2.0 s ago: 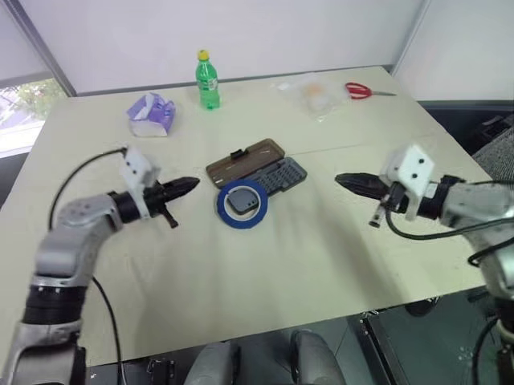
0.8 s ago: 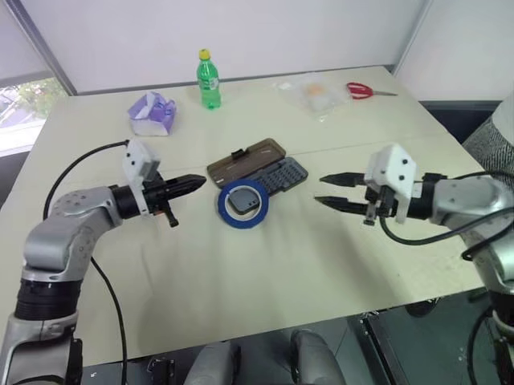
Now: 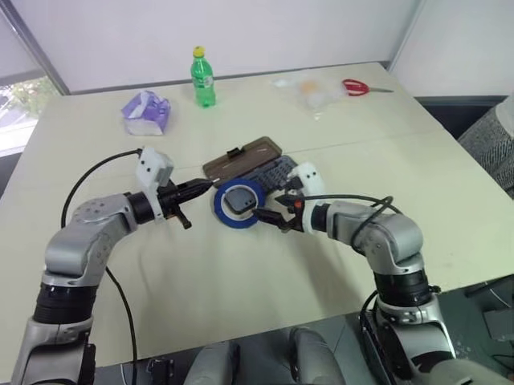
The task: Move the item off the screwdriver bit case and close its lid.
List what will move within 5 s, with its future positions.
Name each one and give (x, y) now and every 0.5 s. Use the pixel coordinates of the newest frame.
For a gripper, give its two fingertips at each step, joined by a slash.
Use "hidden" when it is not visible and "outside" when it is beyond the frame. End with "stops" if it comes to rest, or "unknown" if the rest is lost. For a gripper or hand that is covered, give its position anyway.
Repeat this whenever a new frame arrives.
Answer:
blue tape roll: (239, 204) (238, 204) (230, 205) (276, 190) (397, 143) (440, 162) (420, 172) hidden (414, 171) stops
screwdriver bit case with brown lid: (253, 174) (251, 174) (247, 174) (250, 174) (251, 173) (246, 174) (247, 174) (247, 174) (242, 174) stops
left gripper: (214, 180)/(214, 182) (209, 186)/(209, 188) (206, 187)/(206, 188) (205, 185)/(205, 187) (212, 186)/(212, 188) (215, 183)/(215, 184) (216, 183)/(216, 184) (221, 181)/(221, 183) (218, 183)/(218, 184) (214, 181)/(214, 184) (203, 174)/(210, 179)
right gripper: (274, 198)/(251, 211) (264, 201)/(242, 209) (251, 202)/(245, 204) (296, 188)/(291, 191) (411, 148)/(405, 149) (447, 157)/(439, 157) (446, 159)/(427, 166) (351, 104)/(323, 120) (295, 128)/(274, 135) (279, 140)/(263, 145) (290, 126)/(269, 135)

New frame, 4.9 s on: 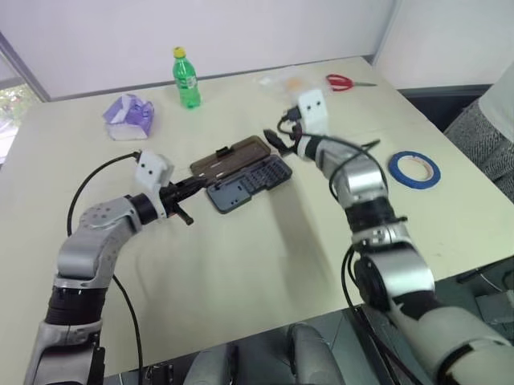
screwdriver bit case with brown lid: (241, 174) (240, 174) (242, 173) (244, 173) (245, 173) (247, 174) (257, 186) (271, 210) (270, 231) (274, 244) (277, 248)
left gripper: (206, 176)/(209, 180) (193, 163)/(214, 178) (193, 162)/(214, 166) (196, 165)/(214, 168) (200, 166)/(216, 168) (208, 167)/(213, 168) (217, 172)/(218, 174) (229, 184)/(230, 186) (226, 200)/(227, 202) (227, 211)/(228, 213) (230, 215)/(230, 217)
right gripper: (284, 121)/(264, 130) (313, 147)/(288, 156) (317, 148)/(293, 157) (318, 149)/(294, 158) (317, 151)/(293, 159) (320, 149)/(296, 158) (322, 149)/(299, 158) (323, 147)/(300, 156) (325, 145)/(302, 153) (323, 146)/(300, 155) (322, 148)/(299, 157)

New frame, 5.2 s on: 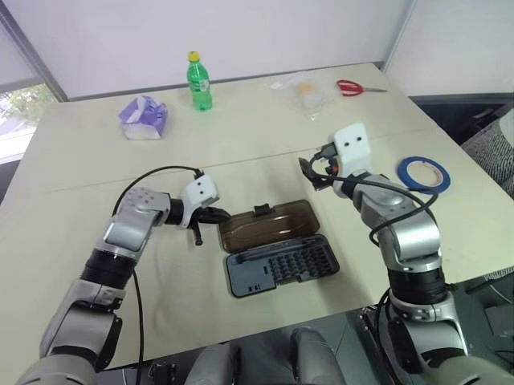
screwdriver bit case with brown lid: (278, 248) (276, 249) (276, 249) (277, 249) (279, 249) (278, 250) (276, 250) (273, 248) (270, 248) (267, 251) (265, 251)
left gripper: (230, 215)/(230, 217) (239, 197)/(248, 225) (240, 217)/(244, 242) (252, 266)/(252, 269) (261, 271)/(261, 274) (258, 270)/(258, 272) (255, 268)/(255, 270) (250, 263)/(250, 265) (236, 253)/(236, 256) (217, 222)/(217, 225) (210, 184)/(211, 186)
right gripper: (322, 148)/(299, 158) (321, 149)/(298, 158) (325, 158)/(302, 171) (322, 168)/(300, 187) (306, 165)/(292, 197) (295, 174)/(286, 204) (284, 184)/(280, 210) (278, 198)/(277, 208) (277, 204)/(278, 207) (275, 202)/(275, 205) (271, 198)/(271, 200)

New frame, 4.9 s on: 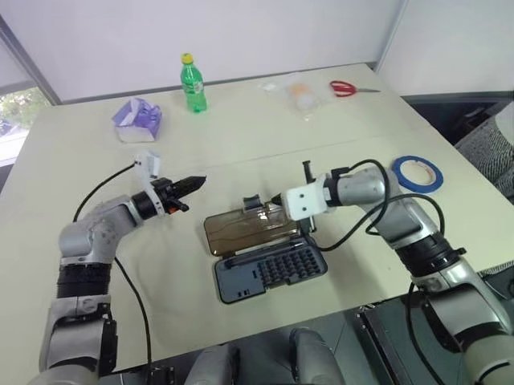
blue tape roll: (417, 174) (418, 175) (424, 176) hidden hidden (428, 180) (430, 181) (430, 181) (430, 181) (429, 181) (424, 180)
screwdriver bit case with brown lid: (265, 251) (266, 251) (267, 250) (272, 258) (276, 265) (278, 268) (279, 268) (279, 268) (279, 267) (277, 265) (272, 264)
left gripper: (206, 176)/(206, 179) (228, 212)/(232, 216) (233, 215)/(234, 217) (243, 235)/(244, 237) (252, 255)/(253, 257) (252, 251)/(252, 254) (244, 230)/(244, 232) (257, 236)/(257, 238) (271, 237)/(271, 239) stops
right gripper: (271, 198)/(271, 201) (271, 197)/(271, 200) (296, 168)/(295, 204) (309, 166)/(304, 201) (323, 164)/(313, 199) (309, 202)/(300, 229) (279, 282)/(278, 289) (277, 288)/(277, 291) (289, 288)/(289, 291) (285, 286)/(285, 289) (280, 284)/(280, 287)

